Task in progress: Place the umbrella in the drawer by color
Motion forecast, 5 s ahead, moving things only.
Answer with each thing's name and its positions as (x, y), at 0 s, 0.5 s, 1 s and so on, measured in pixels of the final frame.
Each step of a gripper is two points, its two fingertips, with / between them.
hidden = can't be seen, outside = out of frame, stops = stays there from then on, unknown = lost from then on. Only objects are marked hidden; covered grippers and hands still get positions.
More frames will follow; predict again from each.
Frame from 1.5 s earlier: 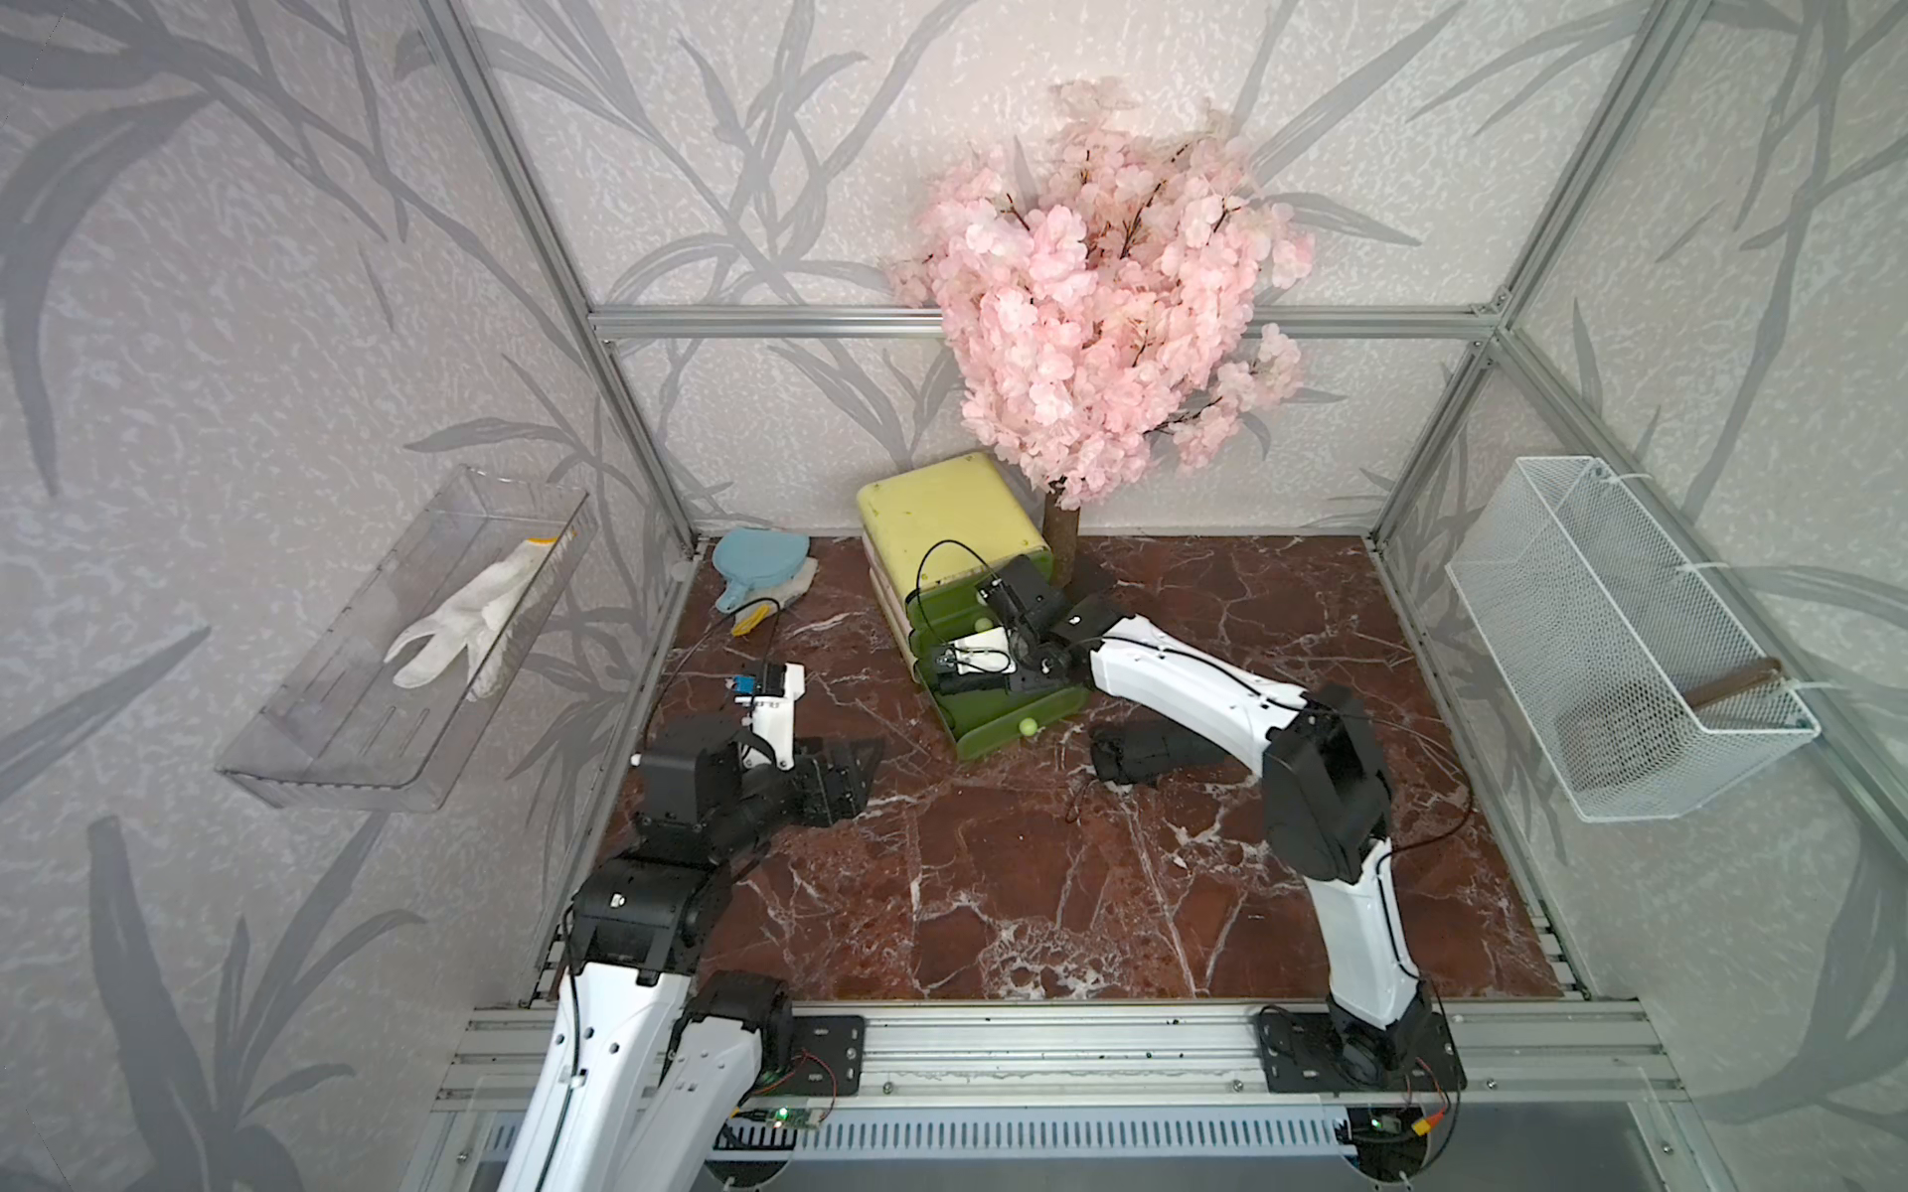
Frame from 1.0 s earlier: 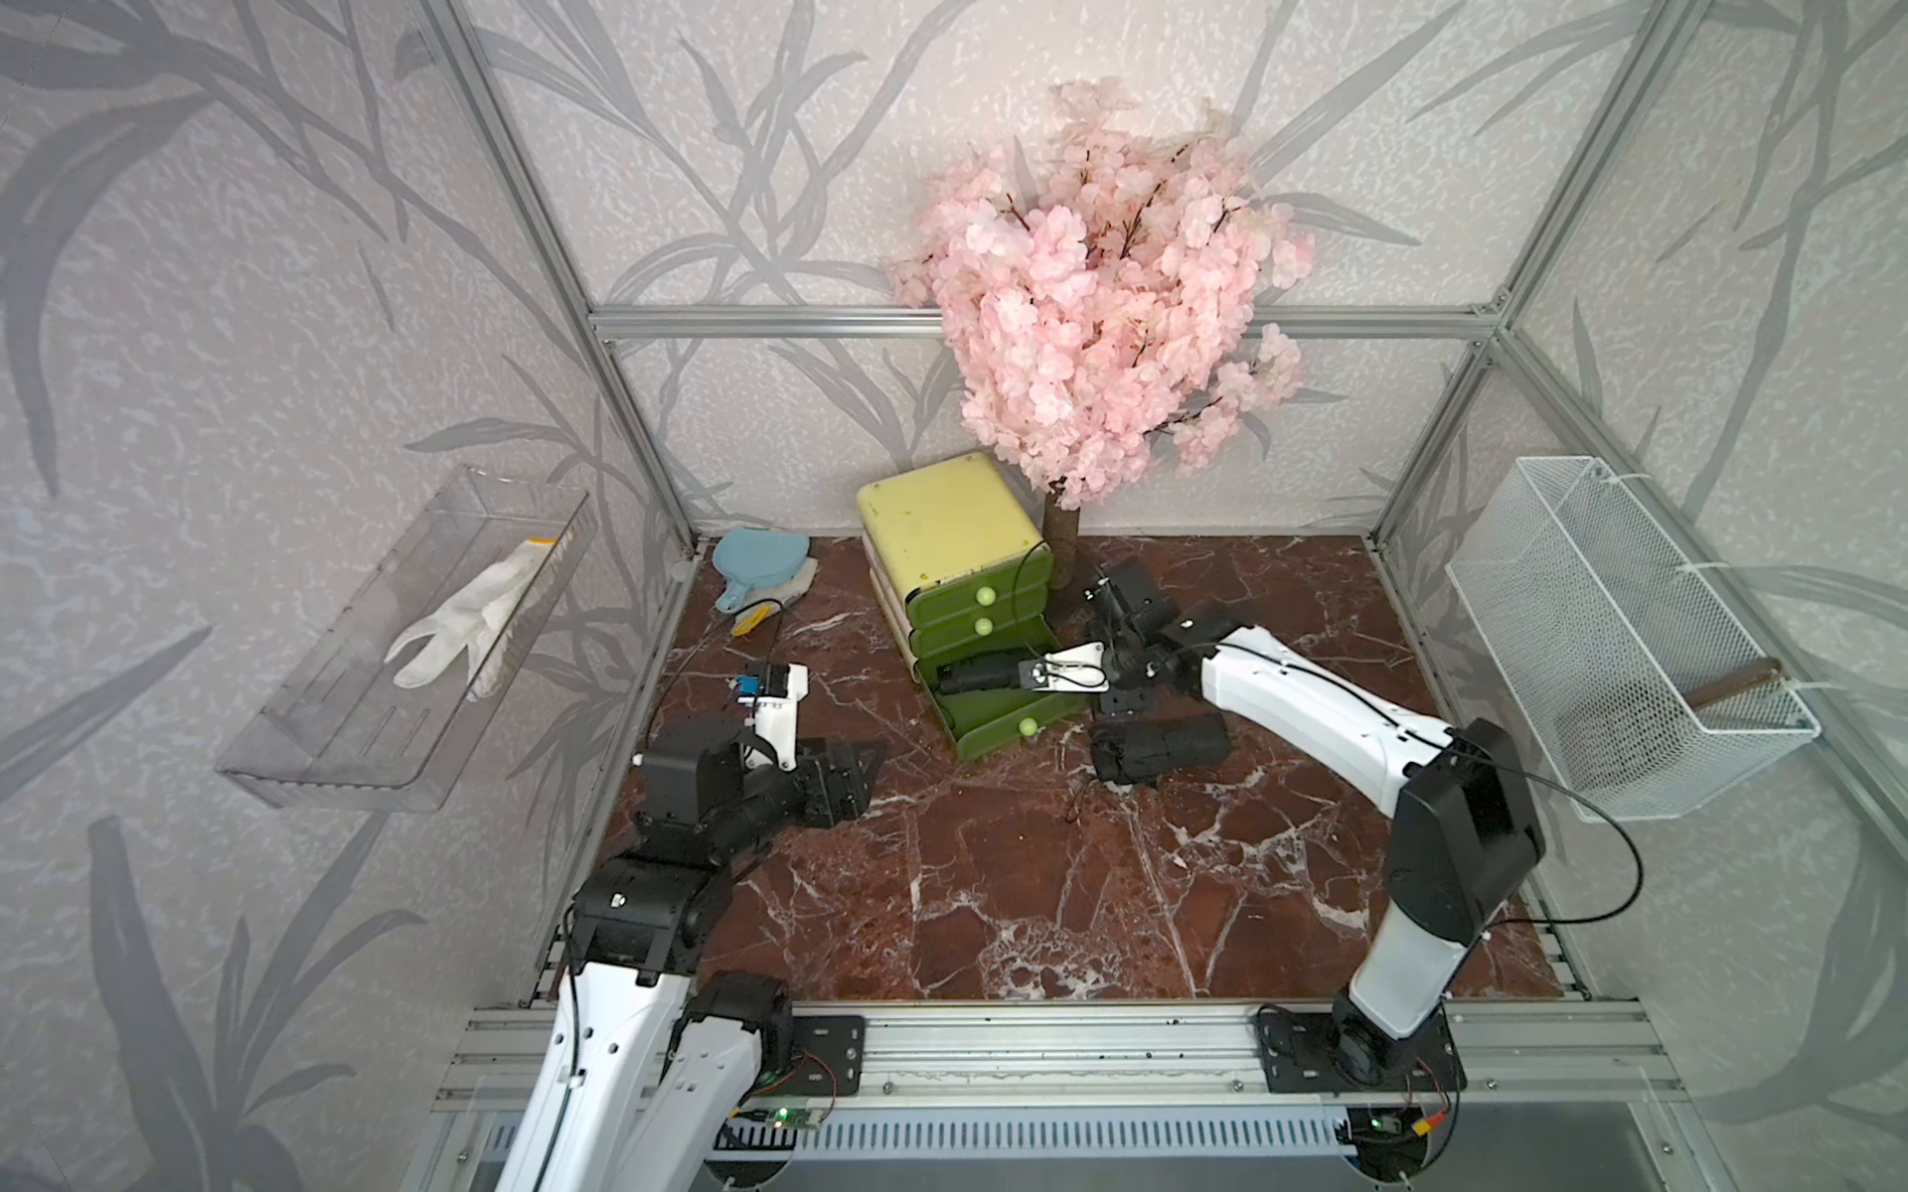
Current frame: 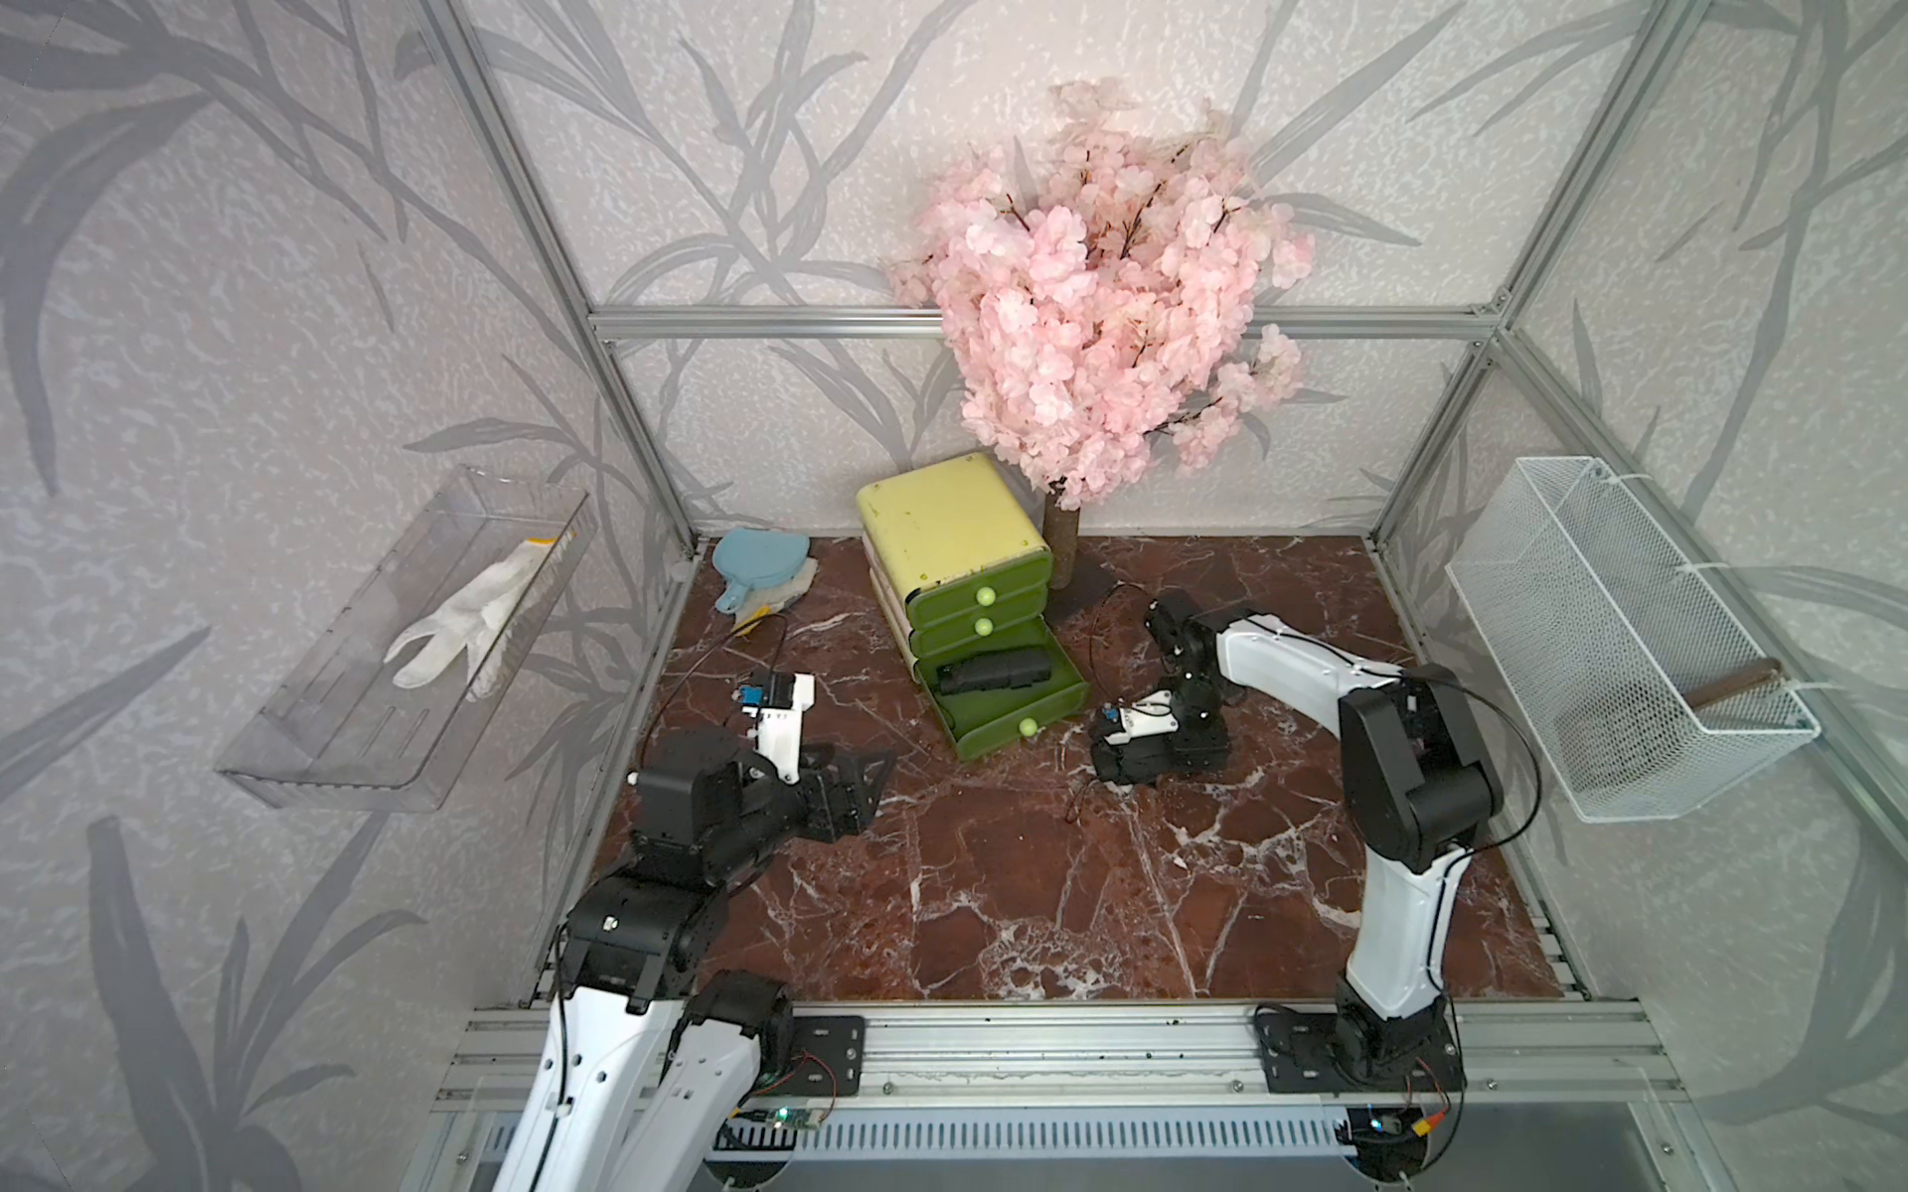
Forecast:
black folded umbrella: (1160, 745) (1158, 707) (1157, 669) (1109, 665) (1049, 669) (1023, 678) (1017, 695) stops
robot's left gripper: (836, 748)/(894, 755) (837, 748)/(895, 755) (835, 748)/(894, 755) (835, 748)/(894, 755) (835, 748)/(894, 756) (836, 748)/(894, 756) (836, 748)/(894, 756) (829, 746)/(889, 750) (842, 600)/(904, 593) (860, 485)/(913, 479) (849, 483)/(890, 471)
robot's right gripper: (1184, 777)/(1172, 724) (1180, 757)/(1174, 731) (1150, 647)/(1140, 620) (1096, 639)/(1079, 617) (1056, 667)/(1039, 644) (1049, 702)/(1023, 659) (1035, 699)/(1018, 649) (1063, 699)/(1076, 645) (1086, 703)/(1134, 675) (1057, 732)/(1099, 714) (1041, 756)/(1078, 741)

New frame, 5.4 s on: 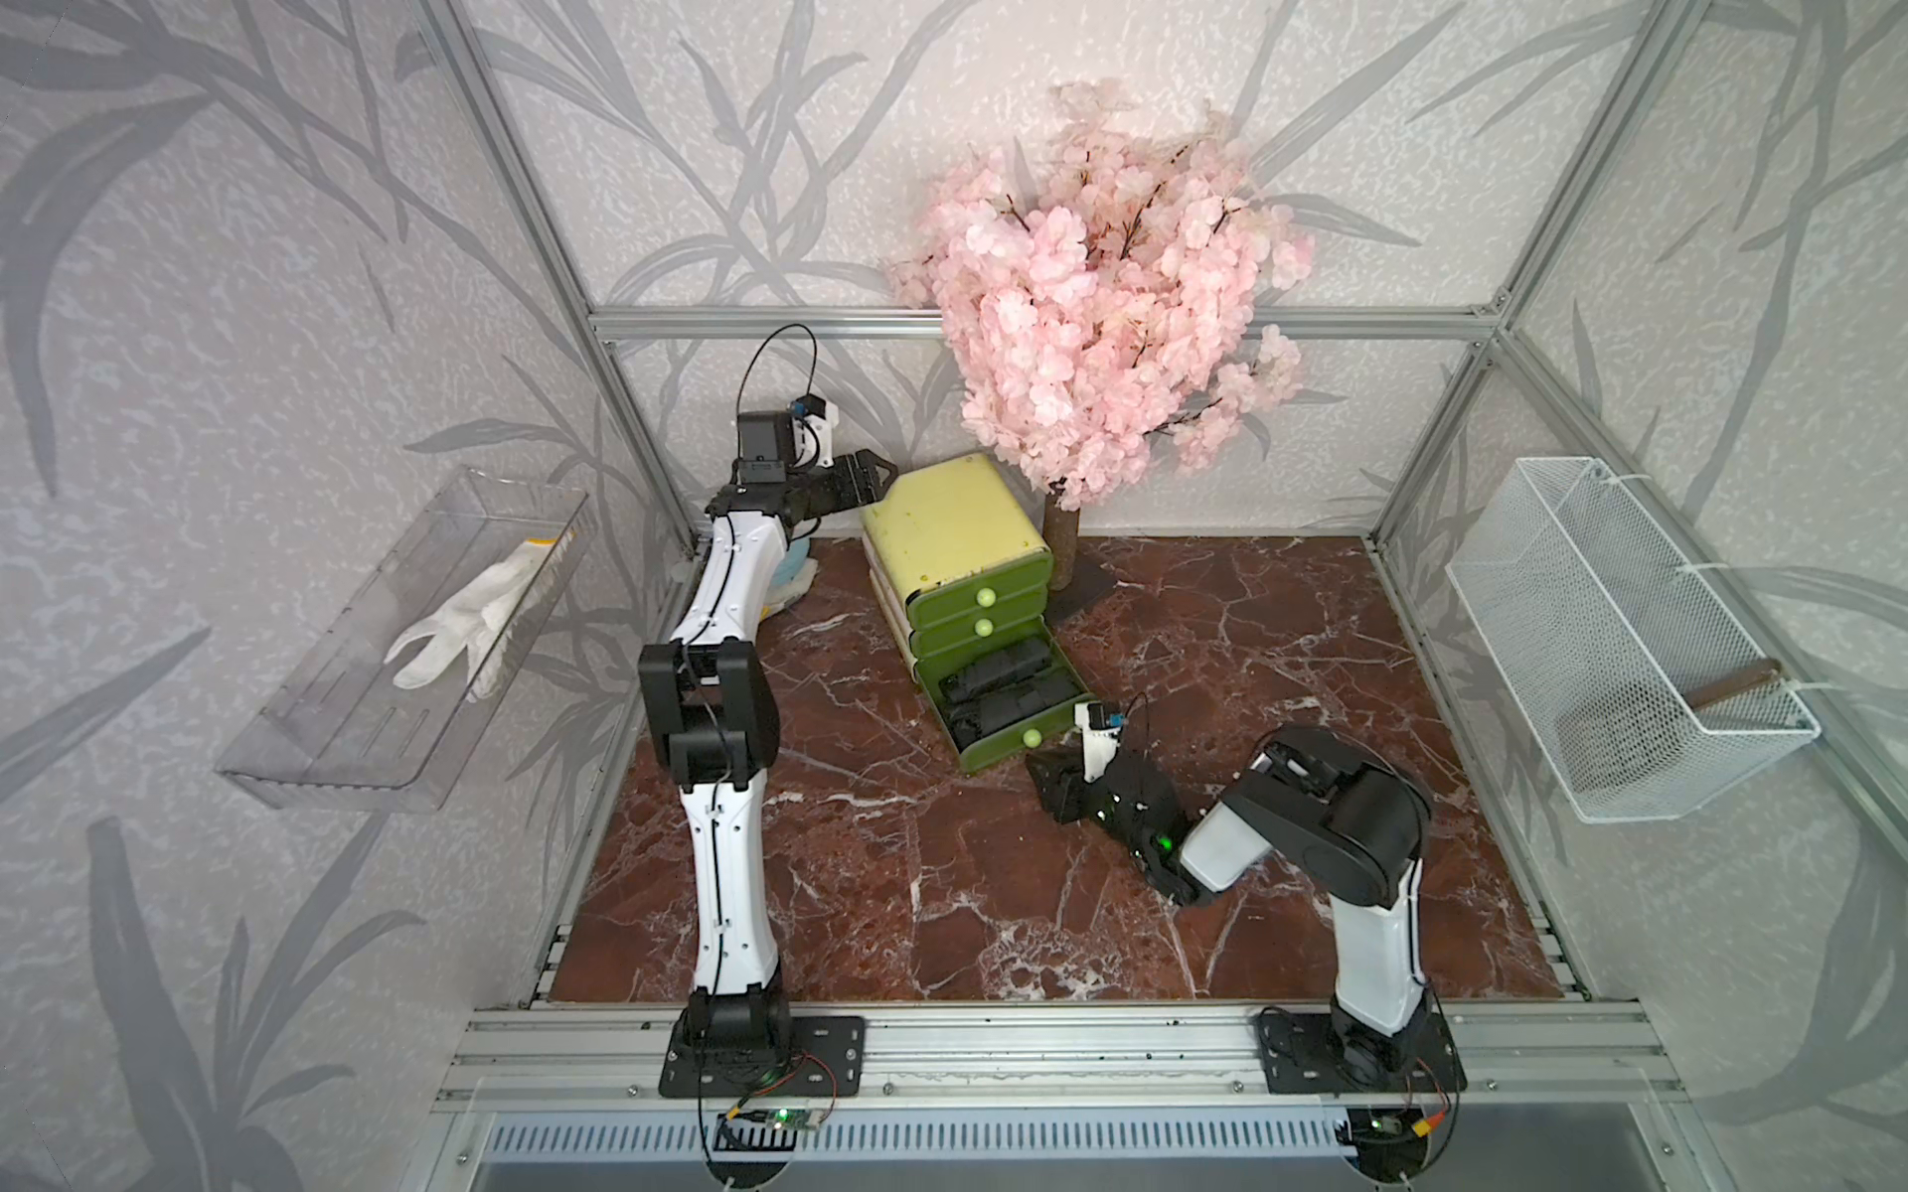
green drawer with knob: (1005, 700) (1002, 696) (992, 680) (982, 664) (974, 651) stops
robot's right gripper: (1029, 757)/(1057, 752) (1021, 737)/(1047, 737) (1017, 733)/(1033, 733) (996, 683)/(1013, 682) (976, 650)/(993, 650) (972, 647)/(990, 647) (976, 625)/(996, 625) (958, 599)/(979, 599) (1061, 607)/(1100, 609) (1044, 546)/(1071, 558) (1019, 530)/(1044, 545)

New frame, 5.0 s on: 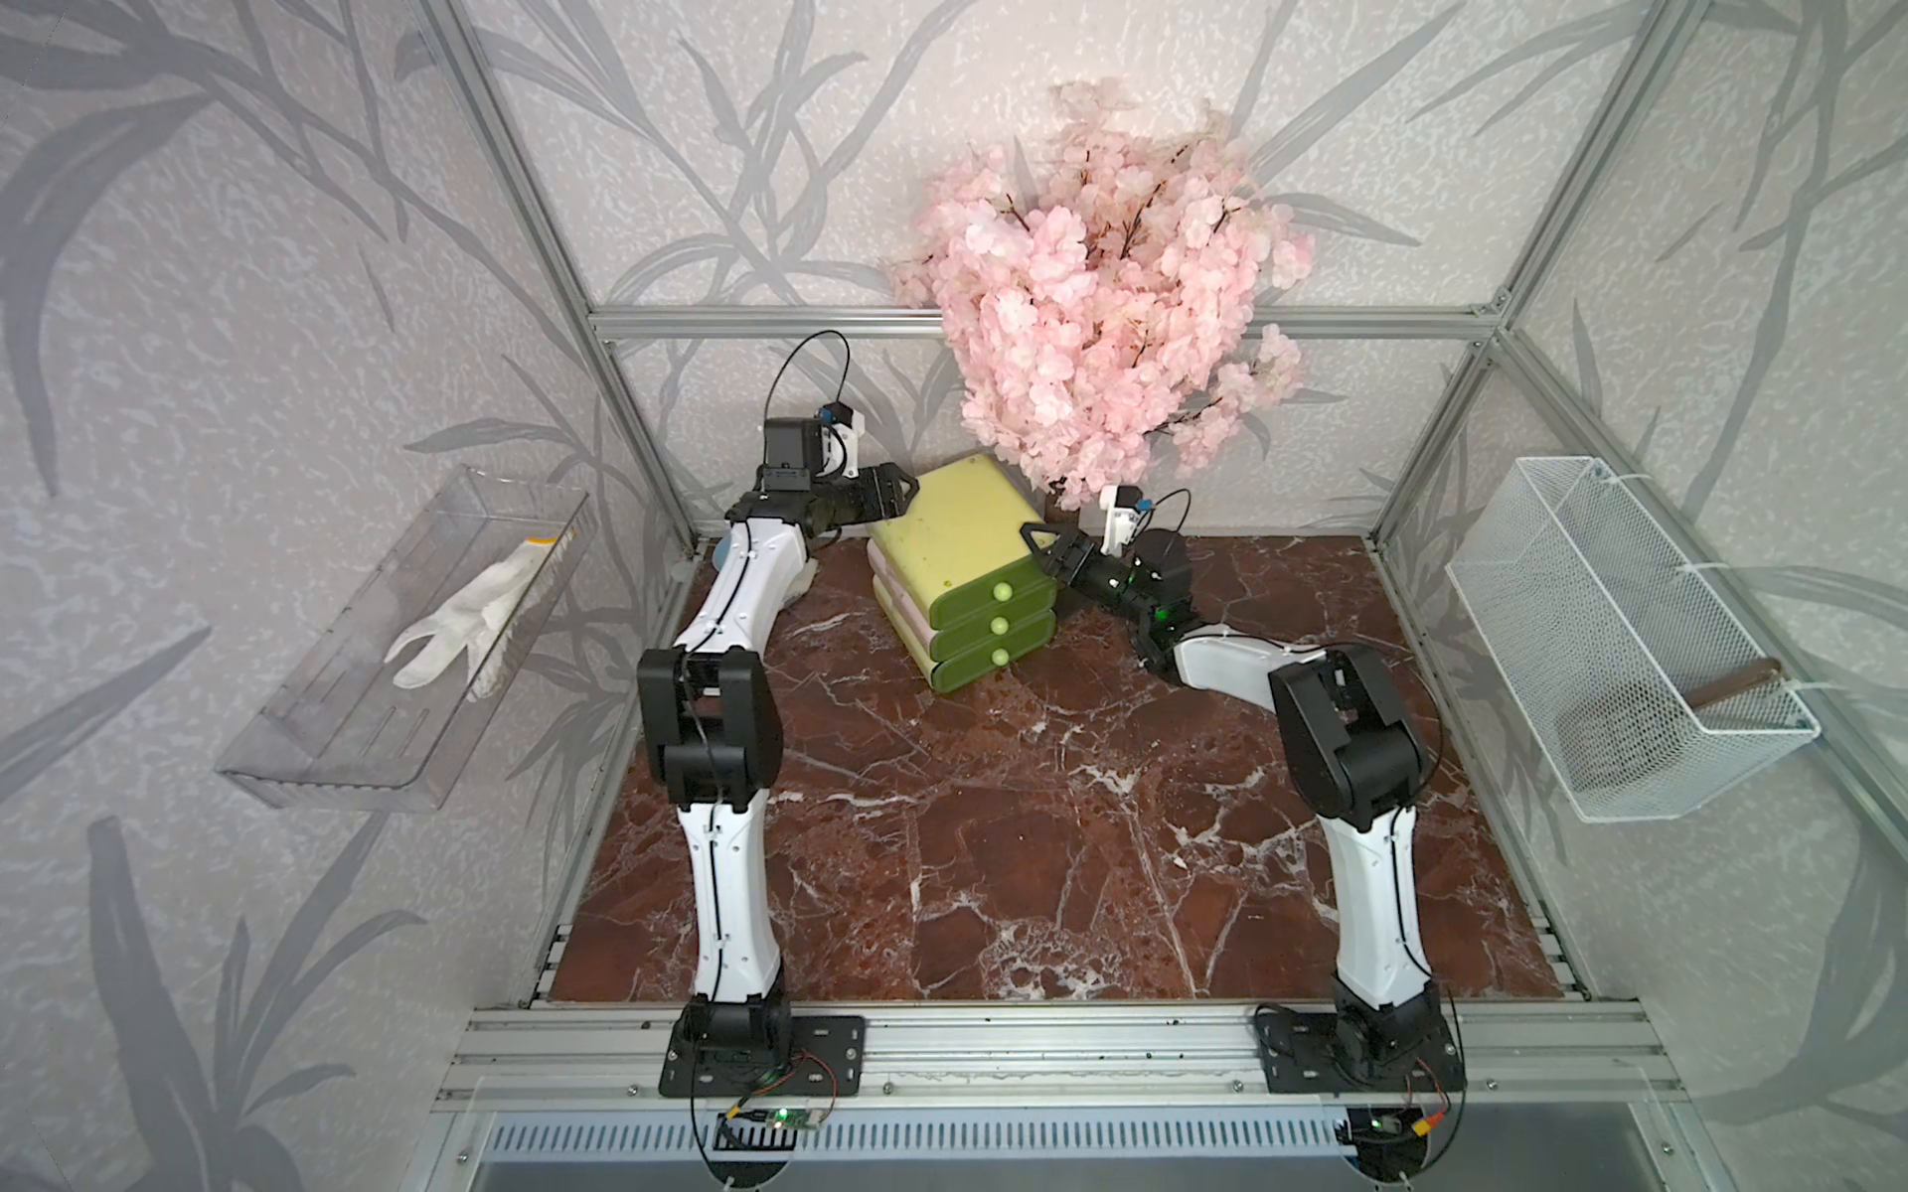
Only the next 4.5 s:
green drawer cabinet: (963, 572) (957, 605) (963, 659) (981, 676) stops
green drawer with knob: (981, 647) (978, 682) (972, 748) (984, 769) stops
robot's left gripper: (879, 492)/(919, 485) (868, 520)/(909, 511) (887, 552)/(931, 544) (906, 528)/(968, 519) (767, 559)/(849, 543) (695, 719)/(776, 687) (720, 729)/(794, 706) (743, 689)/(817, 676) stops
robot's right gripper: (1020, 529)/(1044, 544) (1005, 570)/(1038, 584) (1006, 649)/(1048, 654) (1063, 673)/(1123, 657) (1283, 665)/(1376, 669) (1282, 708)/(1365, 720) (1306, 700)/(1384, 726) (1275, 706)/(1349, 719) (1262, 683)/(1335, 690) (1251, 687)/(1322, 689)

